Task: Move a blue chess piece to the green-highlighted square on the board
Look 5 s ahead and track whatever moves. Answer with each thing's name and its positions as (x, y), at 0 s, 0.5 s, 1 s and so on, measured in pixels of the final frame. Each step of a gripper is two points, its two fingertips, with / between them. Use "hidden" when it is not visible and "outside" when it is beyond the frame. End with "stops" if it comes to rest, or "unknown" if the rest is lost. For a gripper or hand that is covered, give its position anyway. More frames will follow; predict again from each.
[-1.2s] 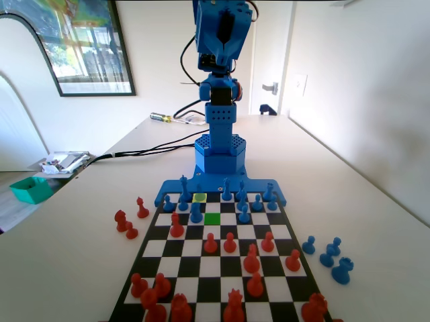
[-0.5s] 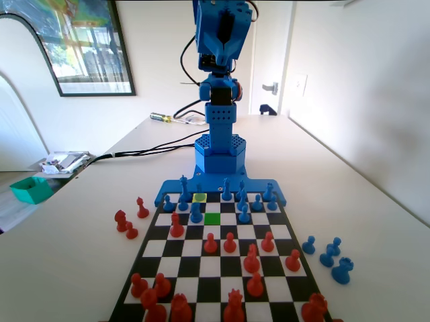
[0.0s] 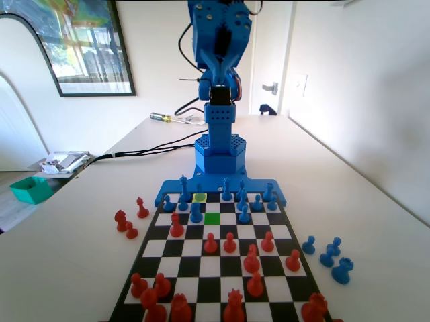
gripper: (214, 102)/(214, 102) (194, 124)/(194, 124) (196, 152)/(196, 152) (199, 175)/(204, 175) (199, 187)/(206, 188) (204, 188)/(210, 189) (198, 186)/(205, 187) (198, 189)/(205, 190) (197, 190)/(204, 191) (198, 192)/(205, 193) (198, 197)/(204, 197)

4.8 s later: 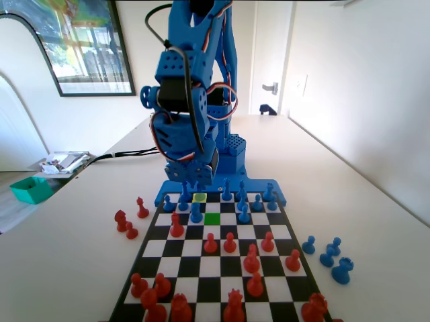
blue chess knight: (200, 193) (200, 193) (200, 192) (200, 189) (206, 193) (210, 207) (212, 213) stops
gripper: (198, 195)/(204, 196) (199, 197)/(206, 198) (199, 198)/(200, 198) (197, 193)/(198, 193) (203, 198)/(204, 198) (206, 214)/(208, 214) (211, 218)/(212, 218) (212, 218)/(219, 219) (210, 211)/(222, 213) (208, 171)/(212, 171) (213, 108)/(213, 108)

